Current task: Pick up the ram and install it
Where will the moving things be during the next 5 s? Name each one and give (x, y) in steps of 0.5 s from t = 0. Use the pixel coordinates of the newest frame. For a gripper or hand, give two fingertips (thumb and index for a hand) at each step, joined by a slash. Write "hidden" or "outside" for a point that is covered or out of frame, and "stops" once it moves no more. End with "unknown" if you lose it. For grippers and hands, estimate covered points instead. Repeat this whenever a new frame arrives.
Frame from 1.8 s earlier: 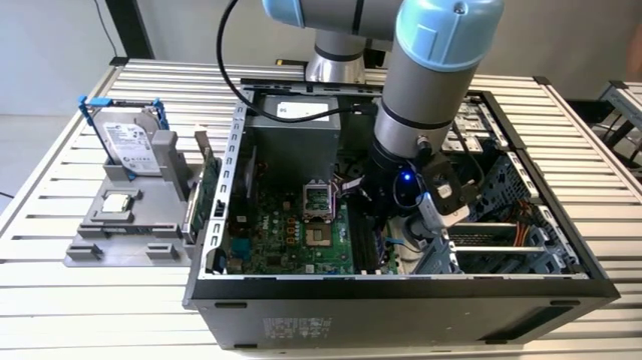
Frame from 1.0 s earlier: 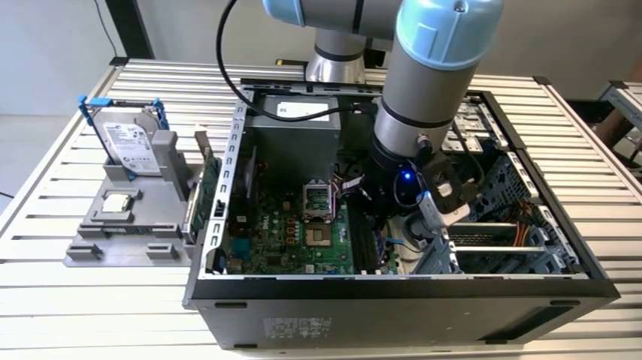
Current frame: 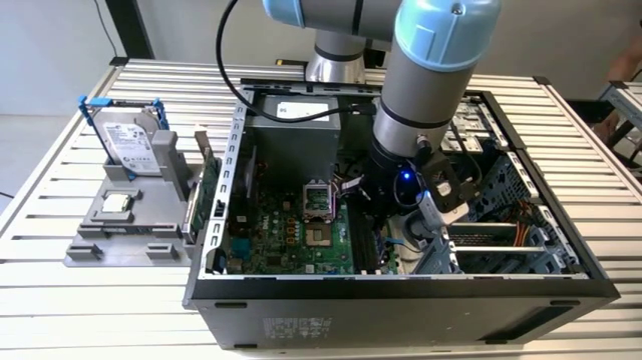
bystander's hand: (594, 128)/(597, 138) (609, 131)/(610, 142) (615, 135)/(618, 144) outside outside outside outside outside outside outside outside

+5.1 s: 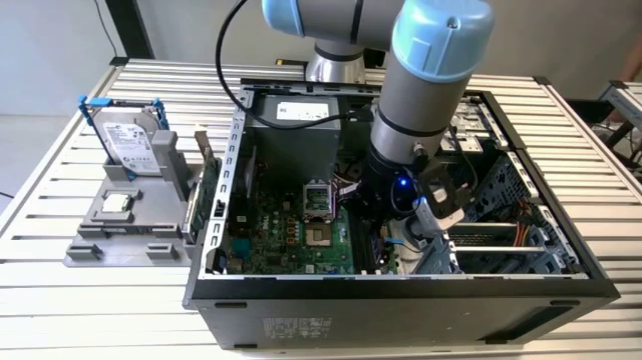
bystander's hand: outside outside outside outside outside (568, 85)/(570, 93) (563, 70)/(565, 79) (556, 46)/(557, 56) outside outside outside
gripper: (373, 230)/(373, 230) (373, 231)/(373, 231) (372, 231)/(372, 231) (401, 226)/(347, 226) (402, 226)/(347, 226) (406, 218)/(349, 218) (410, 209)/(351, 209) (410, 208)/(351, 207) (379, 213)/(379, 213) stops

